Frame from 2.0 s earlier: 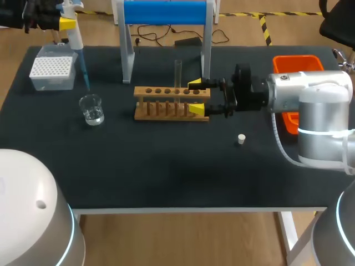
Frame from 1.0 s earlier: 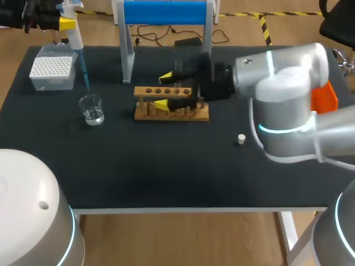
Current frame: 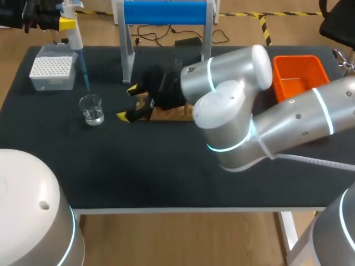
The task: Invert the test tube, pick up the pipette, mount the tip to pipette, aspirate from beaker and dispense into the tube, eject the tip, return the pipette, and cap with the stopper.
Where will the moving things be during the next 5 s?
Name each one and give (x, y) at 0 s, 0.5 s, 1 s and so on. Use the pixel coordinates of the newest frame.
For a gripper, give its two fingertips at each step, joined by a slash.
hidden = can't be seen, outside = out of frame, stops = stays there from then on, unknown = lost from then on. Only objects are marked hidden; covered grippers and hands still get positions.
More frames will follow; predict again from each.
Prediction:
white pipette with blue tip: (74, 34) (74, 34) (74, 34) (74, 34) (74, 35) (74, 37) (74, 44) (75, 50) (75, 56) (77, 60) (79, 65)
robot's left gripper: (77, 17)/(76, 22) (77, 17)/(76, 22) (77, 17)/(76, 22) (77, 17)/(76, 22) (77, 17)/(76, 22) (75, 19)/(75, 24) (76, 27)/(76, 32) (75, 33)/(75, 37) (75, 41)/(75, 45) (77, 43)/(77, 48) (80, 48)/(80, 53)

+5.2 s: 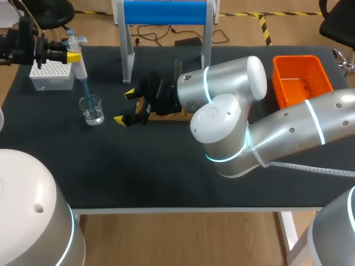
robot's right gripper: (114, 119)/(123, 98) (114, 119)/(123, 98) (114, 119)/(123, 98) (114, 119)/(123, 98) (112, 113)/(121, 90) (115, 93)/(122, 67) (119, 65)/(124, 38) (104, 36)/(109, 12) (83, 30)/(91, 12) (72, 28)/(75, 23) (69, 28)/(69, 28)

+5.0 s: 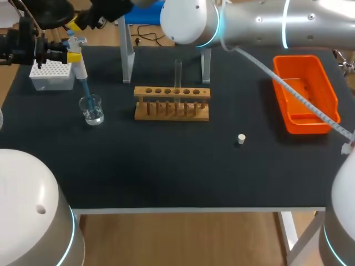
robot's right gripper: (69, 28)/(69, 28) (67, 29)/(67, 29) (66, 30)/(66, 30) (66, 32)/(66, 32) (68, 36)/(68, 36) (69, 40)/(69, 40) (64, 36)/(68, 29) (79, 34)/(85, 11) (123, 35)/(125, 10) (172, 47)/(173, 23) (201, 64)/(198, 41)

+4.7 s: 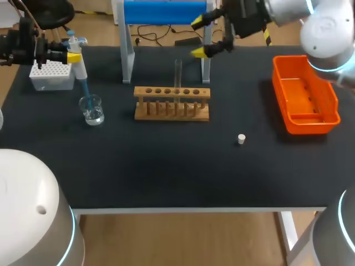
robot's right gripper: (190, 54)/(189, 30) (198, 68)/(195, 47) (192, 76)/(188, 57) (191, 75)/(187, 56) (188, 75)/(184, 58) (186, 79)/(180, 61) (177, 83)/(171, 66) (173, 85)/(165, 69) (170, 86)/(163, 70) (167, 88)/(161, 72) (166, 89)/(160, 72)

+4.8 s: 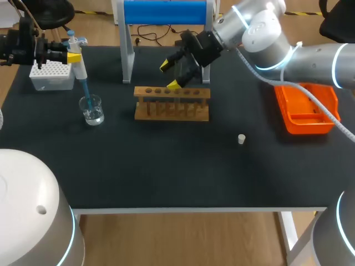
white pipette with blue tip: (79, 68) (79, 68) (79, 68) (79, 68) (79, 68) (79, 68) (79, 68) (79, 64) (78, 55) (76, 46) (76, 39)
robot's left gripper: (81, 51)/(81, 56) (81, 51)/(81, 56) (81, 51)/(81, 56) (81, 51)/(81, 56) (81, 51)/(81, 56) (81, 51)/(81, 56) (81, 51)/(81, 56) (81, 51)/(81, 56) (81, 44)/(81, 49) (78, 28)/(79, 34) (80, 20)/(80, 26)

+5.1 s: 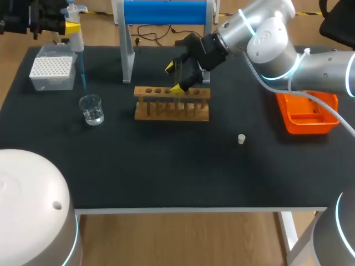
white pipette with blue tip: (77, 38) (77, 38) (111, 24) (146, 10) (170, 2) (179, 2) (179, 2) (178, 2) (178, 4) (180, 6) (179, 8)
robot's left gripper: (79, 20)/(80, 26) (80, 20)/(80, 26) outside outside outside outside outside outside outside outside outside

